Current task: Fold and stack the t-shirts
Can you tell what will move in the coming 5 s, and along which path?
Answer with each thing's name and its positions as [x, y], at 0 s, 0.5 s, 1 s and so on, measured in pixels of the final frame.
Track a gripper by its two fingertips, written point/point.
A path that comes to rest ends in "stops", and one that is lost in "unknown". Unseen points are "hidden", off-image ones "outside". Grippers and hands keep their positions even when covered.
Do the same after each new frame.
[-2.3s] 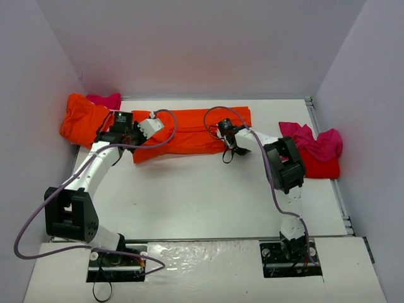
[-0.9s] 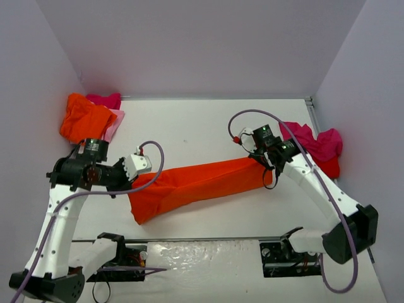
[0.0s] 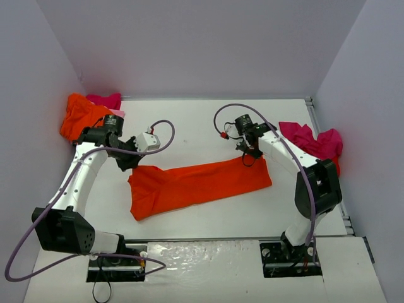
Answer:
orange t-shirt: [194, 187] [196, 181] [199, 177] [199, 176] [199, 174] [200, 172] [196, 172] [196, 172] [196, 172] [196, 172] [204, 176]
left gripper: [131, 170]/[133, 168] [132, 163]/[134, 161] [133, 162]/[135, 160] [133, 161]/[135, 159] [134, 159]/[136, 157] [136, 156]/[138, 153] [133, 150]/[138, 144] [134, 148]/[139, 143] [142, 171]/[149, 165] [150, 186]/[155, 179] [154, 184]/[157, 181]
right gripper: [256, 158]/[259, 157] [257, 157]/[261, 155] [263, 156]/[266, 154] [264, 160]/[267, 158] [265, 160]/[268, 158] [262, 153]/[266, 151] [256, 152]/[264, 147] [258, 144]/[268, 141] [253, 150]/[263, 147] [246, 155]/[254, 151] [255, 171]/[259, 169]

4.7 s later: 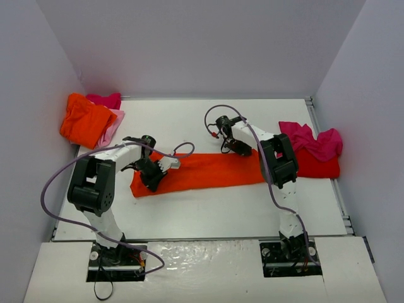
orange t-shirt: [196, 172] [204, 177] [197, 178] [194, 170] [207, 143] [207, 142] [206, 142] [203, 145] [199, 148] [192, 157] [185, 164]
left gripper: [153, 191]/[158, 184] [155, 176]/[158, 173] [159, 152]/[162, 150] [161, 140]/[163, 137] [158, 130]/[160, 127] [158, 127]/[161, 124] [158, 130]/[161, 128] [158, 132]/[161, 130] [158, 131]/[161, 129] [158, 128]/[161, 125] [154, 120]/[160, 113]
right gripper: [244, 156]/[251, 153] [250, 176]/[254, 174] [229, 188]/[233, 186] [224, 183]/[229, 181] [258, 153]/[264, 150] [252, 144]/[260, 139] [244, 163]/[251, 156] [234, 174]/[239, 170] [225, 180]/[230, 177] [194, 194]/[199, 191] [174, 207]/[178, 200]

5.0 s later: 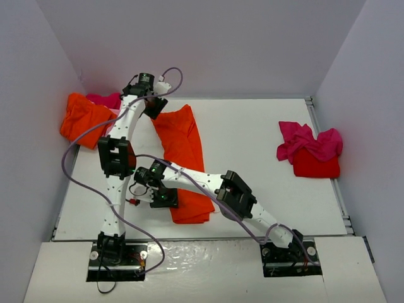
left gripper: [154, 119]/[160, 112] [144, 117]/[154, 100] [151, 128]/[160, 113] [161, 132]/[170, 119] [165, 129]/[175, 117] [165, 124]/[177, 110] [161, 145]/[177, 130] [166, 193]/[187, 184] [174, 203]/[197, 198] [179, 212]/[201, 209] [183, 216]/[204, 214]
right gripper: [173, 208]/[177, 201] [188, 186]/[198, 181] [225, 163]/[235, 160] [243, 159]/[253, 155] [243, 162]/[253, 158] [244, 162]/[254, 157] [250, 151]/[262, 146] [254, 139]/[268, 133] [251, 144]/[266, 138] [243, 145]/[259, 138] [235, 147]/[251, 140]

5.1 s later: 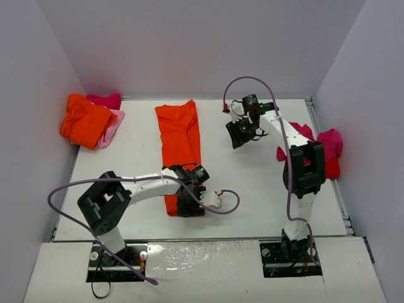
left gripper: [183, 217]/[204, 214] [186, 212]/[195, 211] [187, 208]/[191, 208] [184, 191]/[189, 191] [180, 184]/[184, 185] [175, 188]/[180, 189] [179, 176]/[184, 177] [183, 165]/[187, 165] [180, 152]/[190, 150] [174, 157]/[190, 154] [169, 181]/[191, 180]
right gripper: [234, 149]/[250, 141] [230, 152]/[245, 143] [222, 162]/[236, 152] [213, 157]/[226, 148] [217, 148]/[230, 140] [226, 148]/[240, 138] [225, 147]/[238, 137] [223, 146]/[237, 137] [227, 138]/[240, 131] [236, 132]/[249, 126] [249, 131]/[263, 125]

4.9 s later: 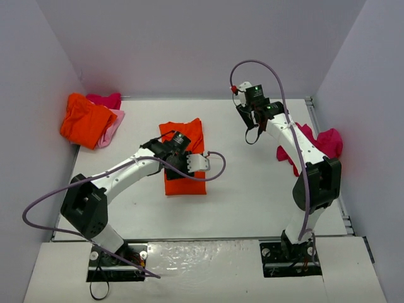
orange t-shirt: [184, 158] [184, 158] [184, 159] [185, 168] [186, 174] [186, 165] [187, 175] [185, 200] stops
left gripper: [168, 179]/[190, 177] [178, 200]/[200, 200] [181, 198]/[194, 199] [182, 193]/[187, 194] [182, 180]/[186, 181] [182, 168]/[186, 169] [177, 173]/[181, 174] [175, 185]/[179, 186] [184, 189]/[189, 190] [188, 190]/[200, 189] [189, 166]/[209, 158]
right gripper: [248, 129]/[262, 124] [256, 140]/[268, 135] [260, 140]/[273, 135] [257, 140]/[271, 134] [254, 137]/[268, 131] [252, 135]/[267, 129] [253, 135]/[268, 129] [255, 135]/[269, 129] [254, 138]/[269, 131] [253, 139]/[268, 132] [250, 142]/[265, 135]

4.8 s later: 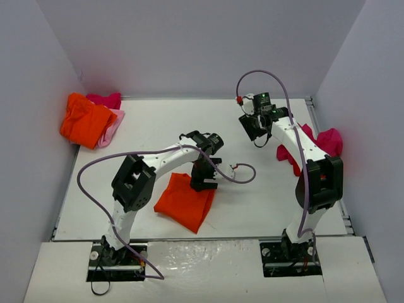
orange t-shirt: [186, 202] [186, 202] [186, 202] [186, 202] [186, 192] [186, 178] [189, 160] [199, 174] [201, 170] stops
left gripper: [195, 190]/[215, 187] [182, 140]/[201, 124] [150, 150]/[166, 129] [130, 152]/[141, 127] [126, 152]/[136, 126] [124, 151]/[132, 125] [134, 148]/[143, 123] [152, 138]/[154, 114] [166, 140]/[168, 114] [182, 157]/[183, 131] [187, 161]/[188, 134]
right gripper: [251, 141]/[266, 134] [249, 143]/[264, 136] [218, 190]/[227, 180] [204, 202]/[211, 192] [198, 194]/[204, 187] [193, 184]/[196, 181] [195, 165]/[198, 162] [205, 178]/[208, 176] [200, 163]/[211, 158] [239, 137]/[251, 129] [258, 137]/[273, 129]

